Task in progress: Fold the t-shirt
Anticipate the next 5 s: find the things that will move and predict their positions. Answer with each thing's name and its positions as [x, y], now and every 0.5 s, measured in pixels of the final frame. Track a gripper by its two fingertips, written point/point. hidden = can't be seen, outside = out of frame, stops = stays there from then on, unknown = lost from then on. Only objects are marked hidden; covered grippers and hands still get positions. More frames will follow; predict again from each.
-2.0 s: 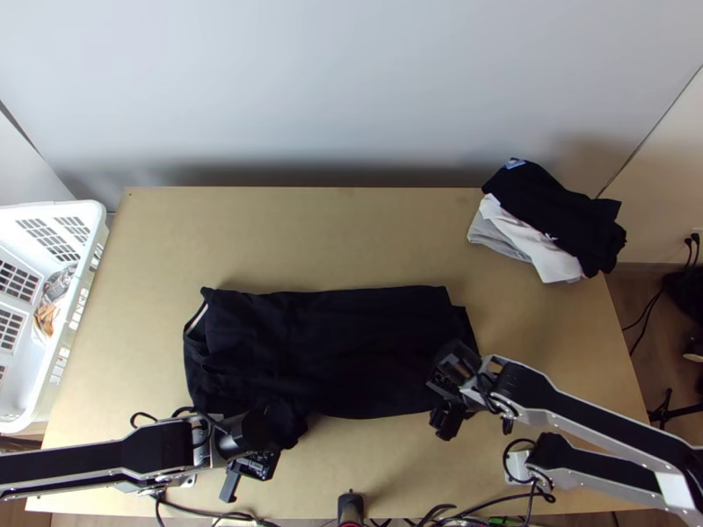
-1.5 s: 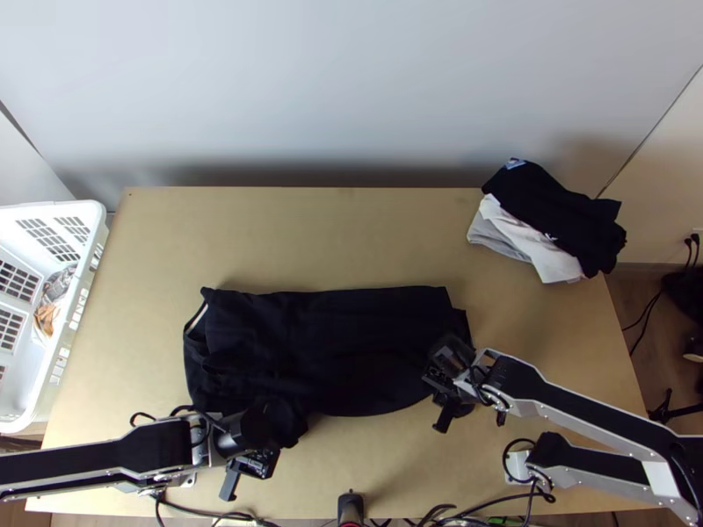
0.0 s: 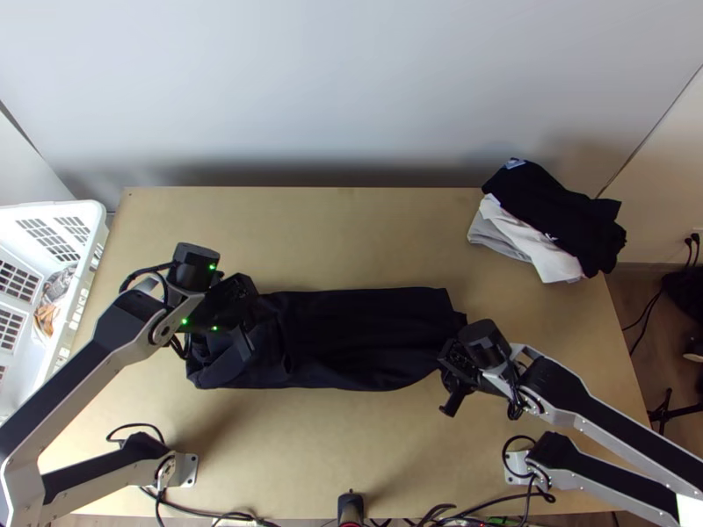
robot's left gripper: [272, 318]/[272, 318] [261, 306]/[261, 306] [251, 293]/[251, 293] [248, 295]/[248, 295] stops
robot's right gripper: [435, 368]/[436, 367] [434, 358]/[435, 357] [436, 360]/[437, 360] [433, 338]/[433, 338] [427, 308]/[428, 307] [419, 321]/[450, 296] [419, 365]/[442, 346] [420, 361]/[439, 345] [425, 346]/[445, 329] [417, 329]/[438, 313] [423, 316]/[450, 295]

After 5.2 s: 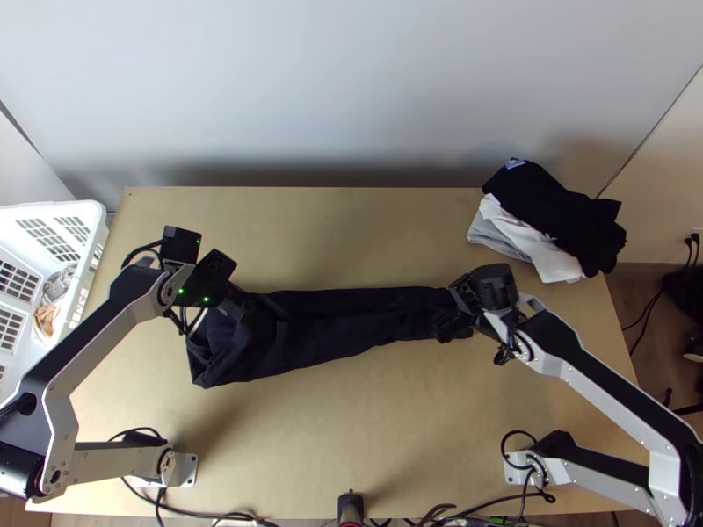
robot's left gripper: [248, 299]/[248, 299] [248, 300]/[248, 300] [248, 301]/[248, 301] [249, 301]/[249, 301] [248, 299]/[248, 299] [248, 300]/[248, 300] [248, 300]/[248, 300] [247, 300]/[247, 300] [249, 298]/[249, 298] [250, 290]/[250, 290] [245, 274]/[245, 274]
robot's right gripper: [429, 312]/[460, 287] [445, 294]/[477, 276] [423, 297]/[450, 296] [416, 321]/[441, 325] [408, 321]/[431, 322] [410, 308]/[432, 306] [416, 303]/[422, 303] [429, 297]/[430, 297] [446, 298]/[447, 298] [440, 327]/[441, 326] [432, 346]/[433, 346]

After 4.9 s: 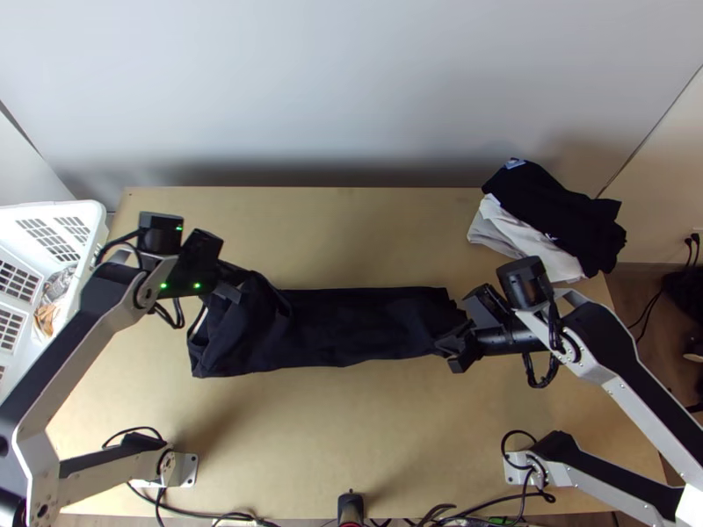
dark navy t-shirt: [320, 327] [320, 328] [320, 330] [320, 331] [322, 335] [324, 339] [324, 344] [326, 348] [323, 343] [322, 338] [322, 334]
robot's left gripper: [249, 276]/[249, 276] [221, 273]/[221, 273] [205, 294]/[205, 294] [192, 320]/[192, 320] [195, 337]/[195, 337] [201, 360]/[201, 360] [202, 379]/[202, 379] [211, 389]/[211, 389] [228, 354]/[228, 354] [218, 312]/[218, 312] [201, 300]/[201, 300]
robot's right gripper: [432, 346]/[433, 345] [438, 342]/[438, 341] [445, 334]/[445, 334] [447, 334]/[448, 334] [442, 354]/[443, 353] [457, 358]/[458, 357] [466, 366]/[467, 365] [457, 390]/[458, 389] [430, 361]/[431, 360] [434, 324]/[434, 323] [437, 311]/[438, 311]

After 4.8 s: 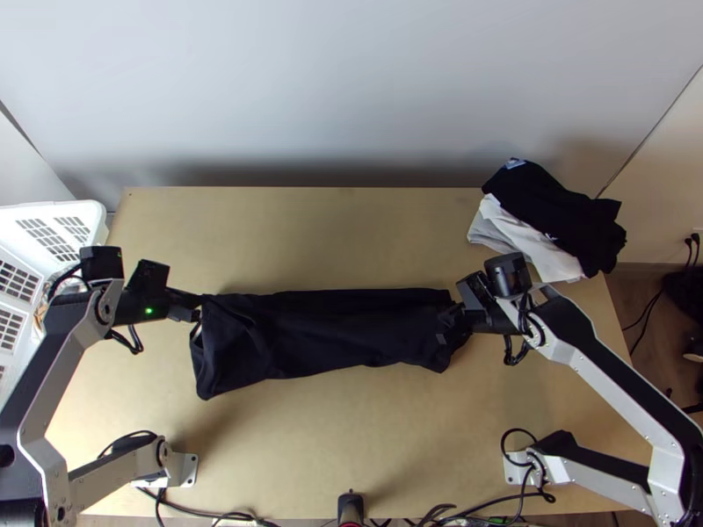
robot's left gripper: [204, 302]/[204, 302] [202, 300]/[202, 300] [213, 302]/[213, 302] [217, 295]/[217, 295] [195, 282]/[223, 294] [180, 282]/[209, 290] [174, 309]/[193, 303] [173, 330]/[183, 319] [173, 341]/[185, 332] [184, 343]/[196, 337] [210, 328]/[217, 321]
robot's right gripper: [436, 316]/[436, 316] [436, 305]/[437, 305] [432, 296]/[432, 296] [432, 291]/[433, 290] [422, 276]/[456, 267] [377, 293]/[407, 285] [325, 320]/[353, 317] [306, 327]/[334, 326] stops

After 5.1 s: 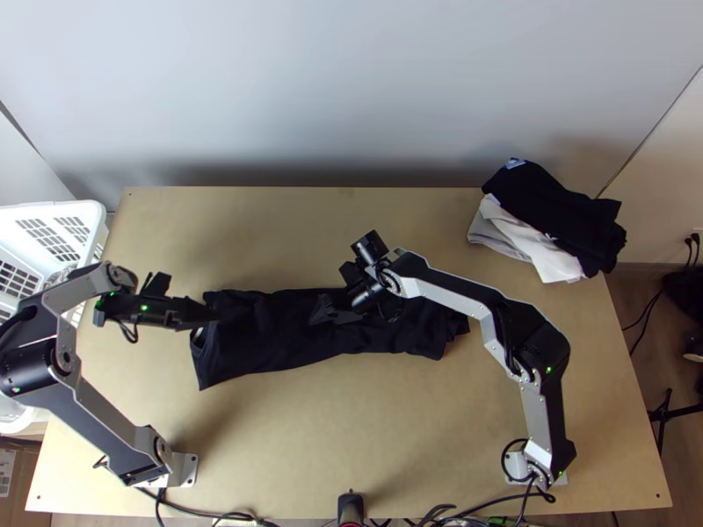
dark navy t-shirt: [321, 328] [321, 328] [321, 328] [321, 328] [322, 327] [324, 324] [325, 322] [327, 312] [329, 302] [335, 300] [346, 300]
robot's left gripper: [215, 325]/[222, 318] [204, 326]/[214, 321] [187, 335]/[200, 331] [208, 340]/[219, 335] [224, 329]/[230, 322] [231, 322]/[234, 317] [222, 312]/[222, 311] [212, 288]/[212, 288] [227, 273]/[227, 273] [263, 264]/[264, 264] [283, 267]/[284, 267]
robot's right gripper: [310, 327]/[337, 327] [311, 327]/[337, 327] [311, 327]/[337, 327] [311, 327]/[337, 327] [311, 327]/[337, 327] [311, 327]/[337, 327] [311, 327]/[337, 326] [311, 324]/[337, 323] [318, 310]/[344, 311] [324, 302]/[350, 303] [339, 280]/[363, 276]

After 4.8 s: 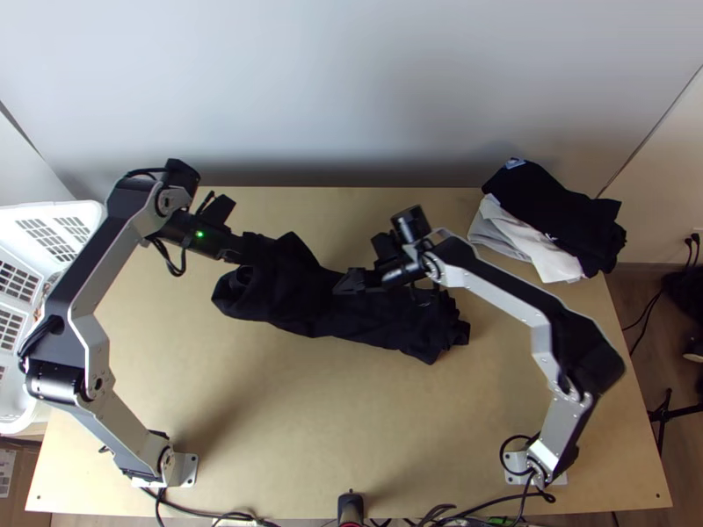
dark navy t-shirt: [338, 300] [358, 301] [380, 305] [390, 307] [400, 312] stops
robot's left gripper: [273, 268]/[273, 268] [318, 265]/[318, 265] [375, 272]/[376, 273] [413, 284]/[414, 285] [442, 305]/[443, 306] [435, 301]/[451, 314] [411, 252]/[429, 262] [350, 266]/[368, 281] [336, 276]/[353, 295] stops
robot's right gripper: [328, 293]/[352, 292] [359, 273]/[384, 269] [401, 264]/[426, 266] [433, 258]/[458, 264] [440, 260]/[466, 267] [444, 259]/[470, 267] [436, 262]/[462, 268] [392, 266]/[417, 273] [373, 295]/[396, 311] [400, 308]/[424, 329] [407, 281]/[431, 298]

